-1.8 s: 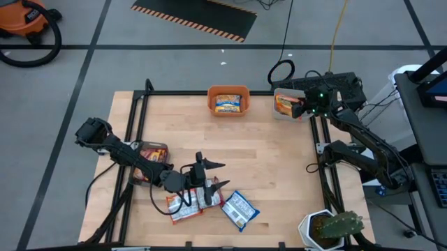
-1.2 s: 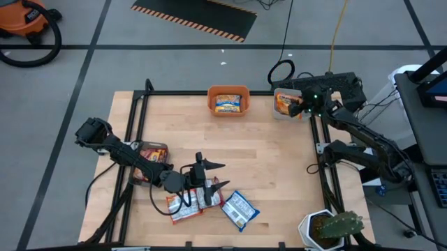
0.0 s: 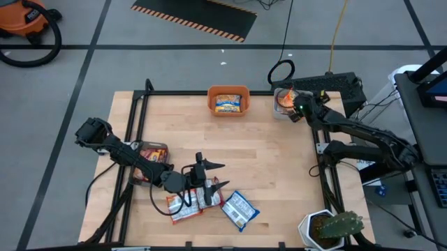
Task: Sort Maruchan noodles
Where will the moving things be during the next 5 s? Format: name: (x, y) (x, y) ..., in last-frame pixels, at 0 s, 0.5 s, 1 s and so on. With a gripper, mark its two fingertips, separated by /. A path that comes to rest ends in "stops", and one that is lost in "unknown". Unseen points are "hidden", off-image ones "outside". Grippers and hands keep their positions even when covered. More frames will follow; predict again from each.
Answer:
robot's left gripper: (225, 166)/(229, 182) (225, 166)/(229, 182) (225, 166)/(229, 182) (225, 166)/(229, 182) (225, 166)/(229, 182) (225, 165)/(229, 181) (225, 165)/(229, 181) (228, 171)/(230, 187) (230, 178)/(233, 196) (224, 190)/(225, 207) (222, 189)/(225, 206)
robot's right gripper: (301, 101)/(309, 96) (306, 104)/(310, 102) (294, 116)/(294, 116) (304, 111)/(305, 111) (296, 107)/(296, 107) (289, 108)/(291, 107) (282, 114)/(284, 113) (266, 148)/(267, 146) (253, 175)/(253, 172) (245, 199)/(244, 196) (250, 213)/(250, 207)

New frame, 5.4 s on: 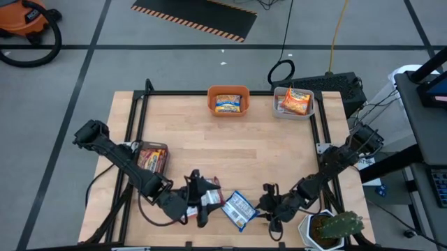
blue noodle packet: (240, 211) (240, 211) (238, 210) (237, 199) (235, 189) (239, 171) (244, 152) (244, 143) (243, 138) stops
robot's left gripper: (221, 187)/(225, 204) (225, 186)/(229, 201) (225, 186)/(230, 202) (225, 188)/(229, 203) (229, 190)/(232, 208) (224, 187)/(229, 204) (224, 164)/(230, 177) (228, 145)/(234, 158) (227, 133)/(234, 147) (234, 130)/(239, 145) (237, 135)/(240, 146)
robot's right gripper: (257, 217)/(256, 210) (257, 217)/(256, 207) (253, 212)/(252, 207) (252, 209)/(252, 209) (249, 195)/(249, 195) (253, 172)/(253, 172) (262, 147)/(262, 147) (259, 140)/(259, 140) (260, 132)/(260, 132) (252, 136)/(252, 136) (252, 136)/(252, 136)

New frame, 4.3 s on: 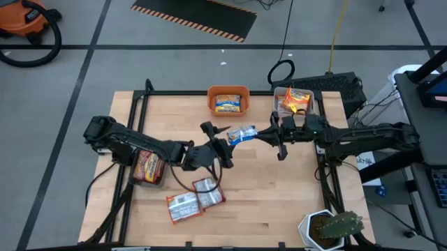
robot's left gripper: (230, 127)/(237, 141) (236, 133)/(241, 148) (237, 136)/(239, 143) (237, 135)/(239, 142) (236, 136)/(238, 143) (235, 140)/(238, 147) (235, 135)/(238, 143) (226, 127)/(230, 133) (229, 129)/(231, 135) (231, 132)/(232, 138) (232, 135)/(234, 142)
robot's right gripper: (255, 134)/(255, 134) (252, 136)/(252, 136) (252, 136)/(252, 136) (252, 136)/(252, 136) (254, 135)/(254, 133) (264, 132)/(264, 131) (263, 130)/(263, 129) (263, 131)/(263, 126) (260, 137)/(258, 129) (248, 141)/(245, 130) (245, 139)/(243, 130)

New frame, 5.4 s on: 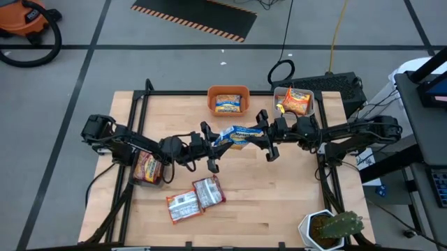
blue noodle packet: (237, 137) (238, 128) (235, 115) (227, 99) (223, 90) (225, 94) (226, 97) (227, 97) stops
robot's left gripper: (232, 135)/(234, 142) (230, 135)/(233, 144) (199, 124)/(205, 136) (193, 131)/(198, 142) (193, 127)/(198, 138) (197, 119)/(202, 129) (198, 118)/(203, 128) (201, 120)/(206, 131) (203, 131)/(207, 142) (204, 139)/(207, 150) (204, 138)/(208, 149)
robot's right gripper: (245, 137)/(244, 132) (247, 131)/(246, 126) (243, 114)/(243, 110) (230, 97)/(230, 93) (225, 84)/(226, 81) (228, 90)/(228, 87) (229, 93)/(230, 90) (231, 92)/(233, 89) (232, 85)/(235, 81) (233, 88)/(235, 85) (235, 95)/(236, 94)

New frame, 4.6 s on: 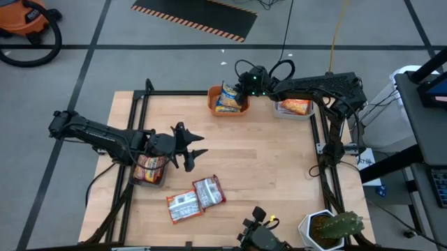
dark red noodle packet: (209, 192) (209, 192) (209, 192) (209, 192) (209, 192) (209, 192) (209, 192) (208, 192) (206, 189) (206, 182) (207, 173)
robot's left gripper: (204, 139)/(208, 150) (205, 138)/(209, 150) (206, 141)/(209, 153) (206, 147)/(208, 159) (206, 156)/(209, 168) (215, 171)/(216, 184) (208, 185)/(209, 198) (203, 188)/(204, 202) (204, 181)/(206, 195) (206, 168)/(209, 180) (208, 158)/(212, 169)
robot's right gripper: (233, 89)/(235, 86) (235, 97)/(236, 96) (231, 101)/(232, 100) (229, 135)/(229, 134) (232, 177)/(232, 174) (227, 205)/(226, 201) (225, 208)/(226, 201) (223, 204)/(224, 197) (220, 196)/(221, 192) (217, 185)/(217, 185) (216, 166)/(216, 166)

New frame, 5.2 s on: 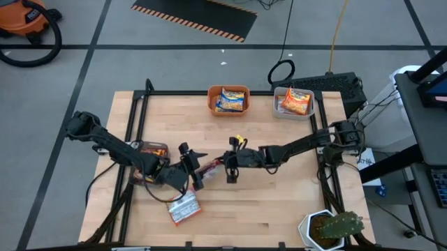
dark red noodle packet: (207, 169) (208, 158) (210, 151) (211, 152) (211, 157) (210, 162) (207, 160) (188, 155) (176, 151) (171, 140) (161, 149)
robot's left gripper: (208, 154)/(212, 166) (205, 144)/(212, 158) (208, 146)/(213, 162) (207, 142)/(212, 155) (209, 152)/(210, 159) (208, 160)/(209, 165) (205, 157)/(206, 163) (182, 146)/(185, 151) (171, 153)/(175, 158) (166, 140)/(170, 145) (147, 147)/(151, 151)
robot's right gripper: (215, 159)/(215, 159) (216, 147)/(216, 147) (216, 144)/(216, 144) (218, 143)/(218, 143) (219, 150)/(219, 149) (230, 158)/(231, 155) (244, 164)/(244, 160) (245, 167)/(246, 163) stops

